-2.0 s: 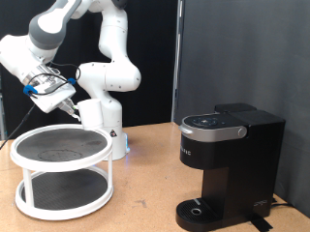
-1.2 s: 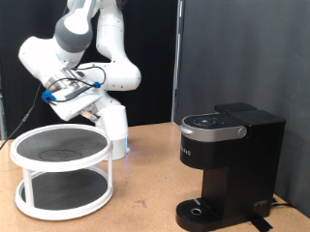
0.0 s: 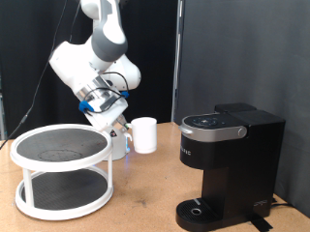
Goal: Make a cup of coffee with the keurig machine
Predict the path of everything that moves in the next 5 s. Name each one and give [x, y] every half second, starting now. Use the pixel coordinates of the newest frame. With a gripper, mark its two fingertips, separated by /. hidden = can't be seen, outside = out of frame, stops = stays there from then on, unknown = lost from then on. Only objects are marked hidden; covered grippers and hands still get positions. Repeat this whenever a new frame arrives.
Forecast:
white mug: [144, 135] [147, 154] [151, 176] [168, 185] [186, 188] [195, 192] [196, 196] stops
gripper: [127, 130]/[127, 130] [130, 146]/[130, 146] [135, 167]/[135, 167] [150, 177]/[150, 177] [169, 180]/[169, 180] [178, 183]/[178, 183] [179, 185]/[179, 185] [175, 182]/[173, 189] [162, 174]/[159, 186] [174, 156]/[175, 168] [176, 137]/[179, 147]

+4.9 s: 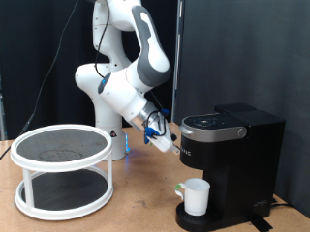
gripper: [176, 141]/[179, 151] [178, 121]/[181, 129] [179, 108]/[184, 116] [180, 86]/[184, 91] [178, 66]/[182, 69] [182, 67]/[187, 66] [181, 66]/[191, 68] [176, 70]/[188, 72] [189, 68]/[201, 70] [194, 71]/[207, 73] [197, 84]/[211, 89]

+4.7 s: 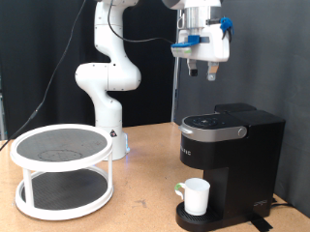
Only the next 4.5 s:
gripper: [195, 76]/[209, 79] [199, 89]/[212, 94] [204, 101]/[207, 103] [202, 111]/[202, 111] [203, 119]/[203, 119] [203, 119]/[203, 119] [201, 119]/[201, 119] [200, 120]/[200, 120] [200, 119]/[200, 119] [206, 115]/[206, 115]

